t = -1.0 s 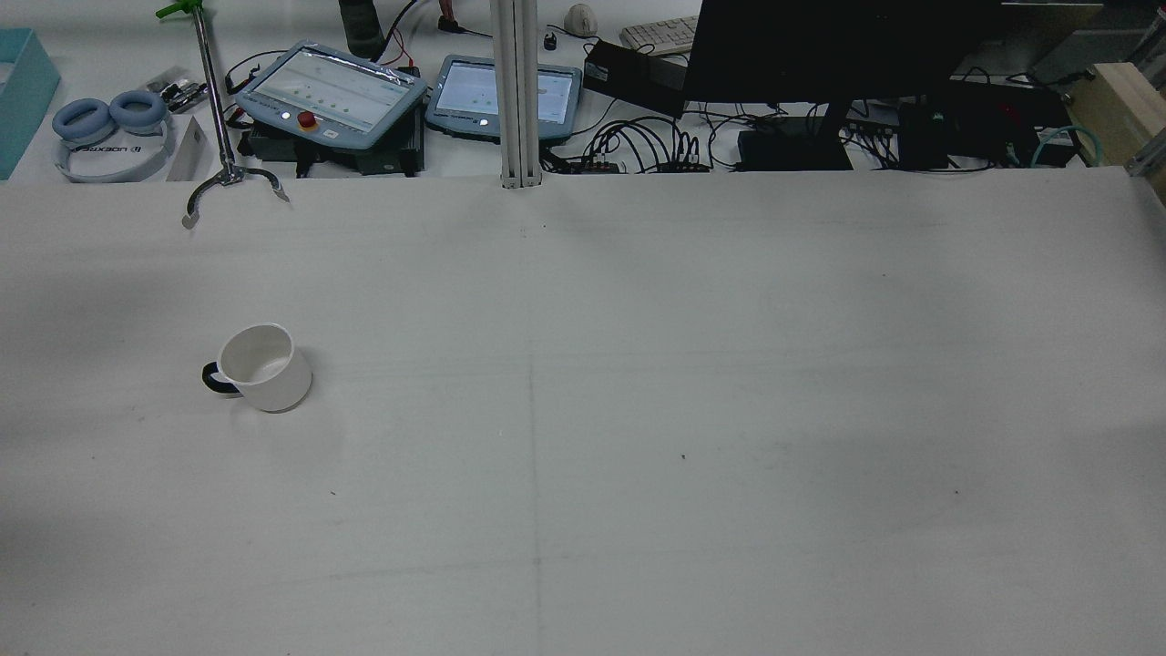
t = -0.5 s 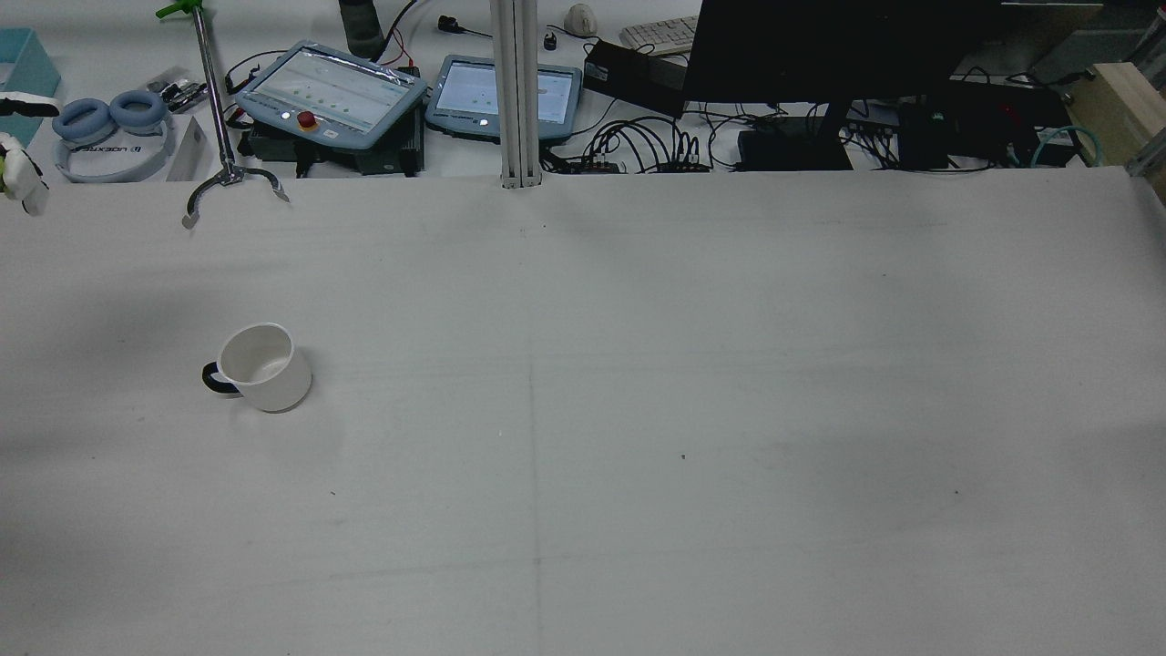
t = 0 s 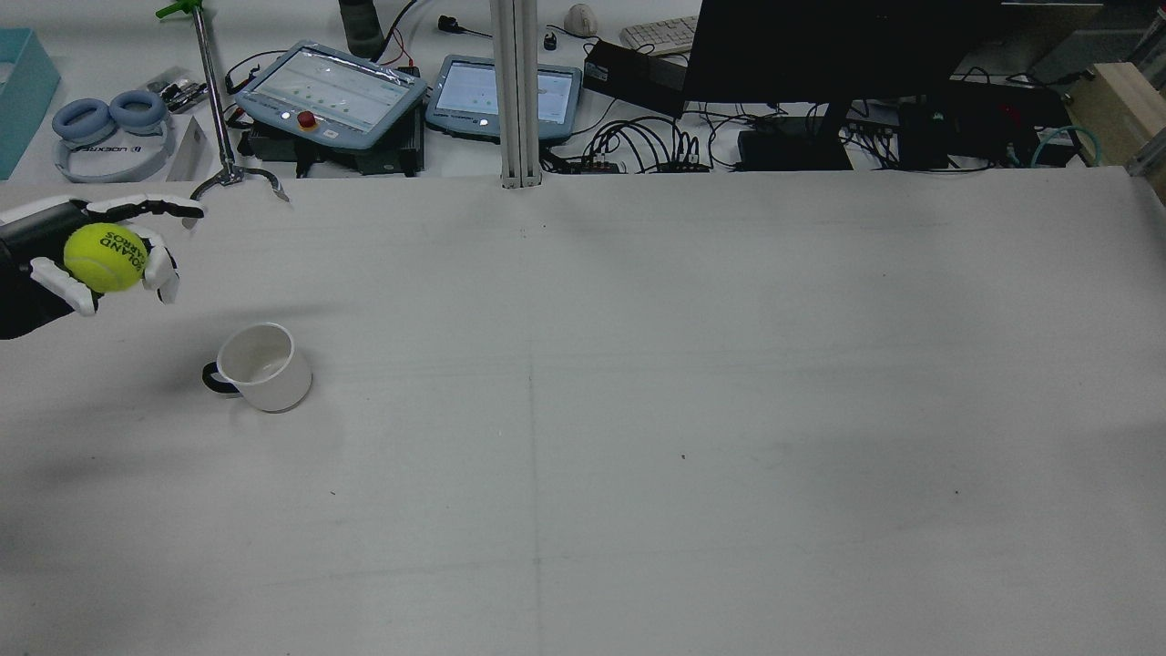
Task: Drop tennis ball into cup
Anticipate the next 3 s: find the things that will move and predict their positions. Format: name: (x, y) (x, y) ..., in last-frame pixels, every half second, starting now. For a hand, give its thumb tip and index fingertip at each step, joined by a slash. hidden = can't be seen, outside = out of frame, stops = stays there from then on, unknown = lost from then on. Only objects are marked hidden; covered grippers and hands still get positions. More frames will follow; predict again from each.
yellow tennis ball: (106, 257) (186, 301) (220, 327) (254, 354) (264, 365) stops
five-fingered robot hand: (89, 310)/(168, 299) (169, 352)/(239, 341) (189, 340)/(270, 304) (208, 329)/(302, 268) (105, 241)/(196, 176) (0, 162)/(86, 97) outside

